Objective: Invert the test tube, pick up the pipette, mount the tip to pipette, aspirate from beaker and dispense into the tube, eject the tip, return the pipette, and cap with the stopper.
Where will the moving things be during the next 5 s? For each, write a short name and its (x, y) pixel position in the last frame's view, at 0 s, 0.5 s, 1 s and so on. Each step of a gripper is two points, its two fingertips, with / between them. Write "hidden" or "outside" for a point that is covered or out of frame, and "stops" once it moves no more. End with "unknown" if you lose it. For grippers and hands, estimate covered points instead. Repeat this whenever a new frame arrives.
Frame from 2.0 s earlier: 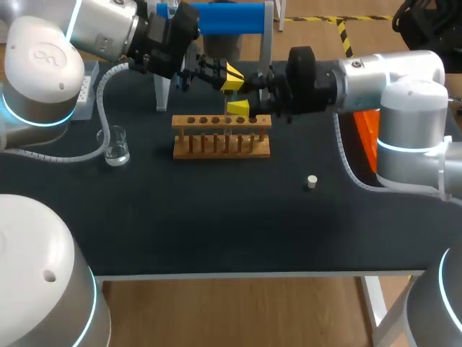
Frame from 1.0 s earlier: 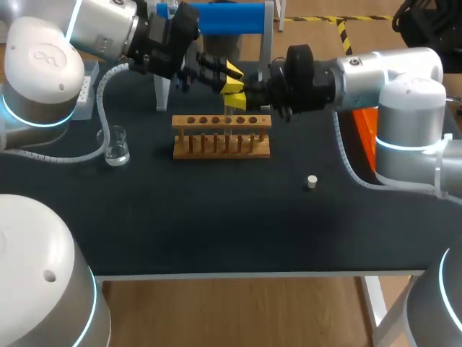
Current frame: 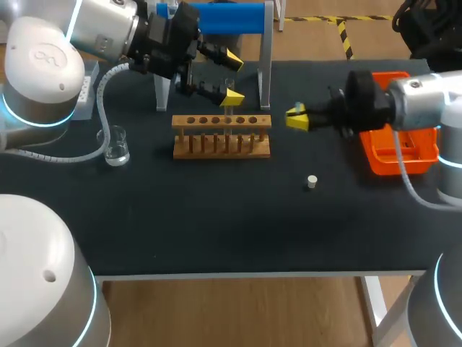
translucent blue pipette tip: (295, 117) (335, 122) (361, 128) (369, 133) (374, 137) stops
robot's left gripper: (243, 67)/(244, 97) (243, 67)/(244, 97) (243, 67)/(244, 97) (243, 67)/(244, 97) (243, 67)/(244, 97) (217, 62)/(222, 91) (162, 47)/(177, 74) (144, 46)/(169, 65) (145, 43)/(176, 56) (147, 35)/(181, 44) (150, 29)/(186, 35)
robot's right gripper: (285, 120)/(284, 118) (323, 124)/(323, 122) (351, 131)/(350, 130) (361, 139)/(360, 137) stops

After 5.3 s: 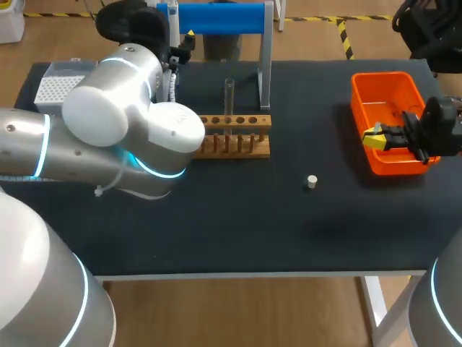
robot's left gripper: (152, 26)/(188, 32) (156, 26)/(192, 31) (159, 21)/(193, 25) (162, 19)/(188, 22) (162, 18)/(189, 21) (164, 15)/(187, 18) (165, 15)/(184, 17) stops

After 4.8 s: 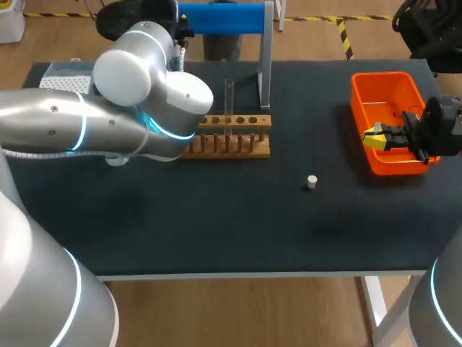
white pipette with blue shaft: (175, 39) (175, 39) (175, 39) (175, 36) (177, 27) (174, 25) (173, 22) (183, 16) (211, 26) (232, 33) (245, 35)
robot's left gripper: (165, 15)/(182, 17) (165, 15)/(181, 17) (168, 16)/(178, 17) (168, 13)/(177, 14) (169, 0)/(179, 1) outside outside outside outside/(227, 6) (238, 9)/(241, 17) (256, 10)/(258, 19)

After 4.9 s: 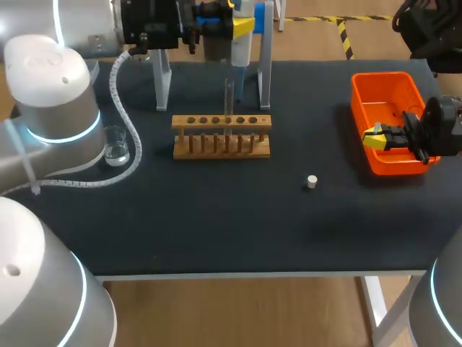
white pipette with blue shaft: (243, 35) (254, 34) (254, 34) (253, 34) (244, 35) (237, 35) stops
translucent blue pipette tip: (374, 137) (374, 137) (374, 137) (374, 137) (374, 137) (374, 137) (373, 136) (372, 136) (347, 136) (317, 136) (292, 134)
robot's left gripper: (252, 11)/(254, 20) (264, 10)/(267, 18) (264, 11)/(266, 18) (264, 11)/(266, 18) (257, 10)/(259, 18) (245, 12)/(248, 20) stops
robot's right gripper: (361, 139)/(361, 137) (361, 139)/(361, 137) (361, 139)/(361, 137) (361, 139)/(361, 137) (361, 139)/(361, 137) (361, 139)/(361, 137) (361, 139)/(361, 137) (361, 139)/(360, 137) (336, 138)/(335, 137) (305, 141)/(304, 139) (276, 139)/(275, 137)

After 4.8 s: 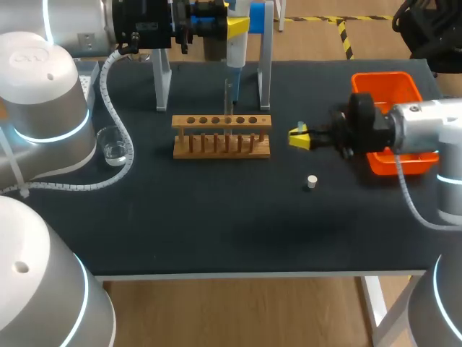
translucent blue pipette tip: (299, 135) (281, 133) (263, 131) (249, 127) (240, 123) (236, 121) (234, 119) stops
robot's right gripper: (287, 139)/(286, 137) (263, 138)/(263, 136) (249, 135)/(249, 133) (237, 130)/(236, 128) (227, 126)/(227, 124) (223, 124)/(223, 122) (222, 122)/(222, 120) stops

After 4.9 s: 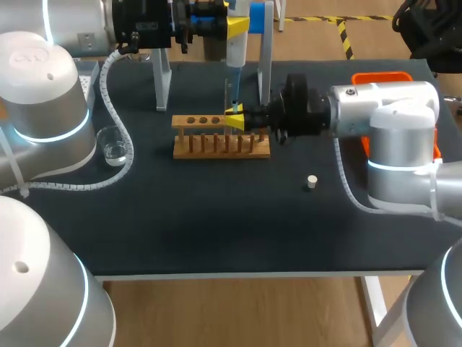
white pipette with blue shaft: (238, 35) (238, 34) (238, 33) (238, 31) (238, 29) (238, 26) (238, 33) (238, 34) (238, 34) (230, 35) (216, 37)
translucent blue pipette tip: (234, 116) (234, 115) (233, 114) (233, 111) (234, 107) (234, 103) (233, 108) (233, 109) (232, 109) (225, 109) (212, 110)
robot's right gripper: (222, 119)/(222, 117) (221, 119)/(221, 117) (221, 118)/(220, 116) (220, 116)/(220, 114) (221, 111)/(221, 109) (221, 105)/(221, 103) (222, 118)/(221, 105) (240, 140)/(236, 111) (257, 148)/(252, 119) (262, 149)/(255, 119) (262, 149)/(255, 119)

